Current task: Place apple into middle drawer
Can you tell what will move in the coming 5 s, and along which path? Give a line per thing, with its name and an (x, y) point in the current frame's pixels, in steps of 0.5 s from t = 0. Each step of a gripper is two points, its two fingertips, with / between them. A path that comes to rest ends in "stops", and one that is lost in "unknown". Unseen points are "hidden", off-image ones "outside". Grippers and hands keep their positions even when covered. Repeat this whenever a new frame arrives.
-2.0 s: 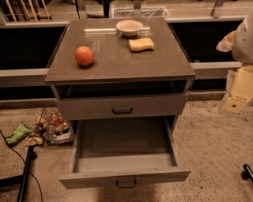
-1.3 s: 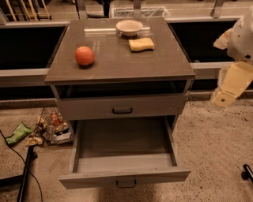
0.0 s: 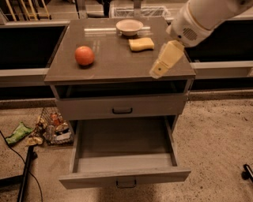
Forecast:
red apple: (85, 56) (85, 56) (85, 56) (85, 56) (85, 56) (85, 56) (85, 56) (85, 56) (85, 56) (86, 57) (90, 57)
robot gripper: (153, 75)/(167, 31) (140, 72)/(156, 30) (127, 69)/(144, 29) (113, 66)/(132, 29) (101, 64)/(120, 32) (89, 63)/(108, 35) (76, 64)/(94, 40) (71, 64)/(88, 42) (72, 64)/(85, 45) (76, 62)/(83, 49) (82, 63)/(88, 50)

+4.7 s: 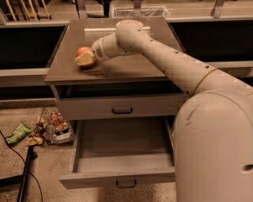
red apple: (86, 57) (92, 57) (99, 57) (99, 59) (107, 75) (116, 95) (121, 107) (123, 116) (130, 127) (132, 132) (133, 136)
robot gripper: (77, 62)/(83, 50) (85, 64)/(90, 50) (92, 65)/(97, 50) (92, 69)/(98, 52) (99, 85)/(104, 68) (107, 104)/(113, 87) (112, 116)/(118, 99) (116, 126)/(121, 109) (124, 137)/(128, 120) (126, 141)/(130, 125) (127, 144)/(131, 129)

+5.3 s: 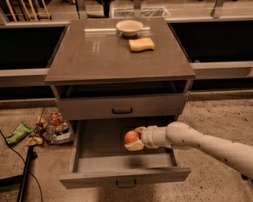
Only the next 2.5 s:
red apple: (132, 138) (132, 141) (132, 143) (133, 144) (135, 145) (136, 146)
robot gripper: (126, 147)/(130, 132) (126, 149)/(130, 135) (127, 150)/(131, 137) (127, 151)/(132, 138) (129, 152)/(136, 137) (130, 153)/(140, 135)

